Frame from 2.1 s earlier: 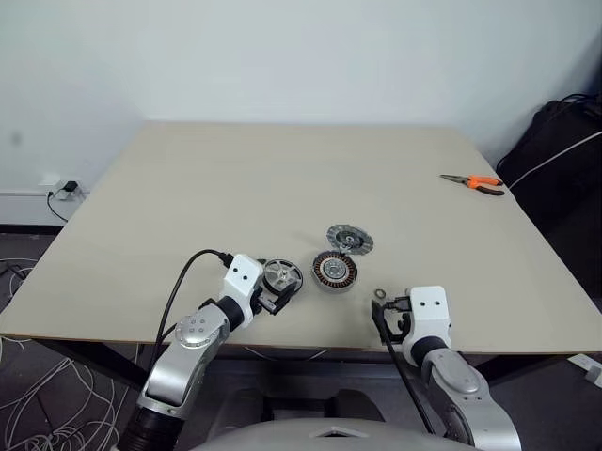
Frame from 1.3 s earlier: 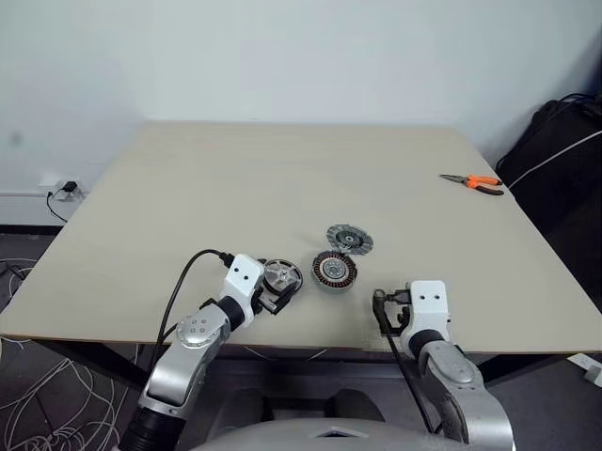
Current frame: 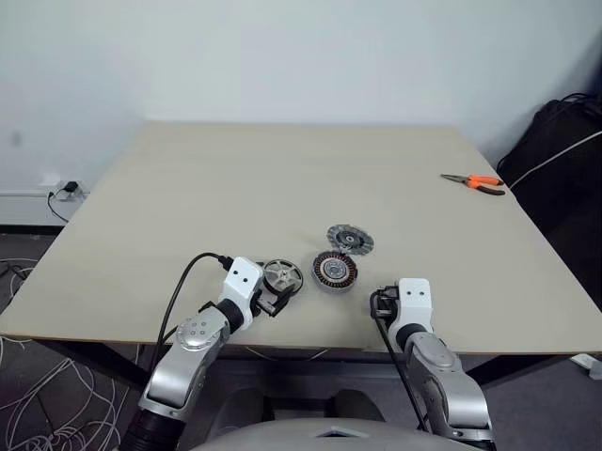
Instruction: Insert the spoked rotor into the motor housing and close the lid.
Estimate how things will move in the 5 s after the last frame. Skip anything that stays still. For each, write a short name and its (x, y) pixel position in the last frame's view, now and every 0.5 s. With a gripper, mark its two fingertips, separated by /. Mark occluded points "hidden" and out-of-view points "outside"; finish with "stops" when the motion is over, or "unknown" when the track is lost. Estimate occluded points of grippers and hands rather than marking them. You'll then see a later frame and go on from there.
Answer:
right gripper: (379, 294)/(388, 290) (348, 264)/(356, 260) (333, 266)/(342, 262) (329, 270)/(338, 266) (329, 269)/(338, 265) (329, 268)/(338, 264) (330, 270)/(338, 266) (330, 271)/(338, 267) (329, 271)/(338, 266) (328, 269)/(338, 264) (327, 266)/(336, 262)

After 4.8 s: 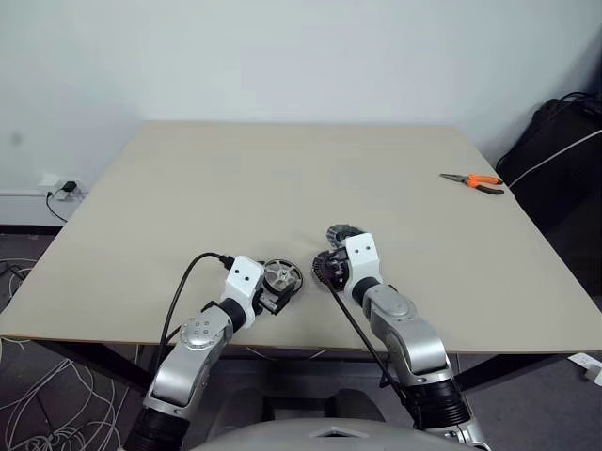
right gripper: (328, 267)/(338, 262) (326, 266)/(335, 261) (328, 267)/(335, 263) (336, 268)/(342, 264) (334, 264)/(339, 260) (329, 265)/(335, 262) (334, 269)/(340, 265) (337, 264)/(343, 260) (334, 267)/(340, 263) (336, 266)/(341, 262) (330, 254)/(335, 250)

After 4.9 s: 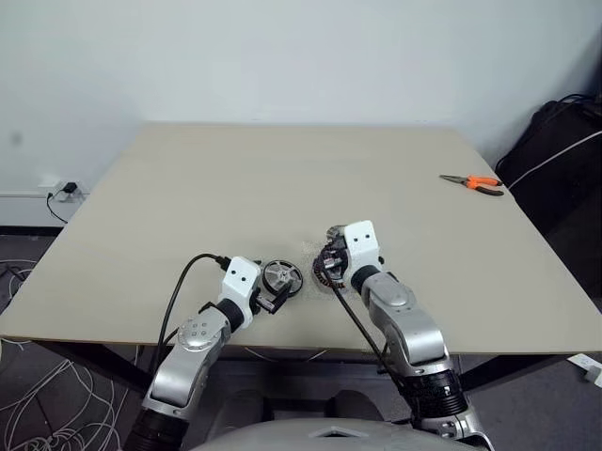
spoked rotor: (282, 278) (282, 278) (282, 278) (282, 278) (283, 278) (284, 278) (285, 278) (288, 276) (283, 266) (285, 266) (288, 273)
left gripper: (261, 261)/(292, 283) (260, 264)/(290, 286) (246, 261)/(278, 276) (231, 259)/(267, 267) (229, 271)/(263, 273) (249, 279)/(273, 281) (269, 287)/(282, 289) (284, 288)/(289, 290) (287, 265)/(293, 269) (291, 264)/(297, 269) (276, 266)/(281, 270)
right gripper: (328, 250)/(334, 246) (336, 268)/(341, 264) (335, 266)/(341, 262) (334, 265)/(340, 261) (333, 269)/(338, 265) (337, 271)/(342, 267) (341, 272)/(346, 269) (344, 273)/(349, 269) (350, 273)/(354, 269) (357, 277)/(360, 273) (357, 278)/(361, 274)

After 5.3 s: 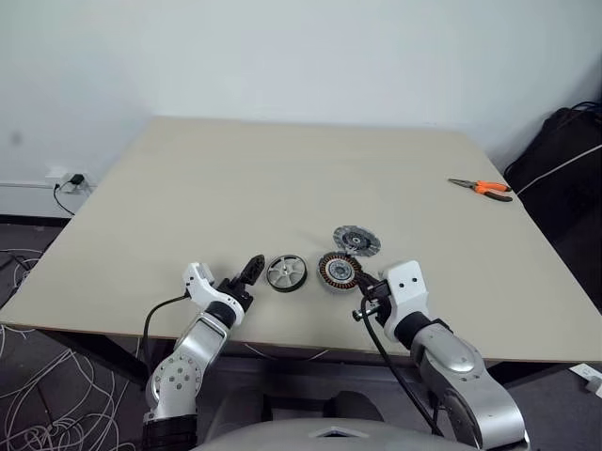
spoked rotor: (287, 273) (287, 274) (290, 274) (295, 273) (296, 272) (290, 256) (321, 264) (345, 269) (346, 256) (347, 265) (347, 263)
left gripper: (258, 256)/(263, 259) (272, 266)/(278, 272) (279, 264)/(285, 270) (286, 262)/(292, 267) (290, 267)/(295, 272) (286, 259)/(291, 262) (315, 268)/(319, 272) (338, 273)/(342, 277) (340, 260)/(343, 265) (342, 265)/(345, 272) (349, 252)/(347, 262)
right gripper: (356, 275)/(359, 272) (356, 277)/(360, 273) (358, 279)/(361, 276) (358, 280)/(362, 276) (359, 280)/(362, 276) (360, 280)/(364, 276) (365, 282)/(369, 278) (369, 284)/(373, 280) stops

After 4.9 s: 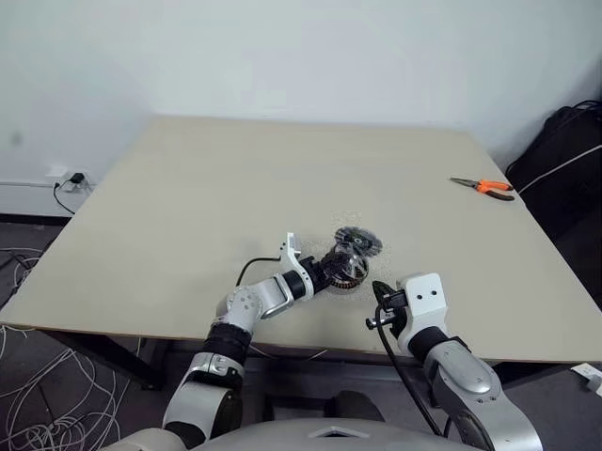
spoked rotor: (348, 262) (343, 267) (335, 264) (332, 265) (331, 266) (331, 266) (331, 266) (332, 266) (332, 266) (335, 265) (347, 275)
grey motor lid: (358, 241) (358, 241) (353, 241) (351, 241) (351, 241) (351, 241) (351, 241) (352, 241) (353, 241) (361, 245) (381, 263)
left gripper: (347, 252)/(346, 262) (355, 251)/(349, 262) (333, 246)/(332, 256) (295, 252)/(313, 260) (282, 265)/(292, 269) (291, 272)/(296, 275) (294, 273)/(297, 276) stops
right gripper: (372, 284)/(375, 280) (373, 285)/(376, 281) (371, 281)/(374, 277) (361, 275)/(366, 272) (342, 263)/(347, 260) (329, 262)/(335, 257) (330, 272)/(336, 265) (332, 272)/(336, 264) (333, 272)/(336, 263) (336, 272)/(339, 260) (341, 280)/(348, 269)

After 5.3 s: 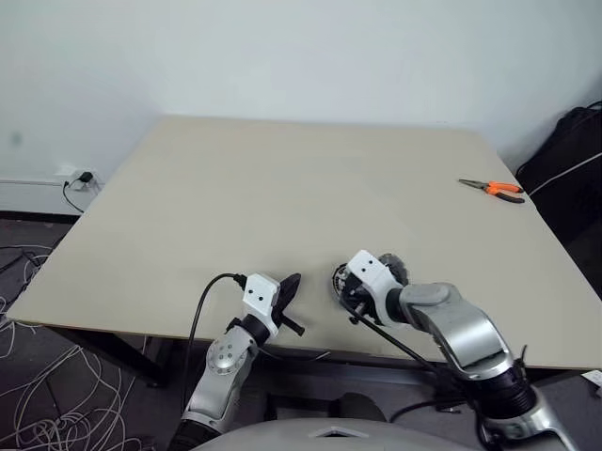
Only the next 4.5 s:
spoked rotor: (354, 281) (338, 279) (334, 279) (332, 280) (330, 280) (330, 280) (330, 280) (329, 280) hidden hidden
round motor housing: (354, 284) (339, 282) (335, 282) stops
grey motor lid: (392, 273) (376, 271) (370, 272) (364, 274) (360, 272) (360, 272) (354, 272) (344, 273) (333, 278) (331, 281)
left gripper: (297, 272)/(301, 275) (298, 273)/(302, 276) (297, 277)/(301, 280) (296, 281)/(300, 284) (293, 284)/(297, 287) (291, 285)/(295, 287) stops
right gripper: (344, 286)/(354, 274) (327, 279)/(338, 269) (344, 250)/(364, 240) (369, 216)/(398, 206) (388, 259)/(419, 249) (379, 283)/(394, 276) (361, 278)/(365, 275) (347, 276)/(351, 272) (333, 277)/(337, 273) (319, 279)/(337, 264)

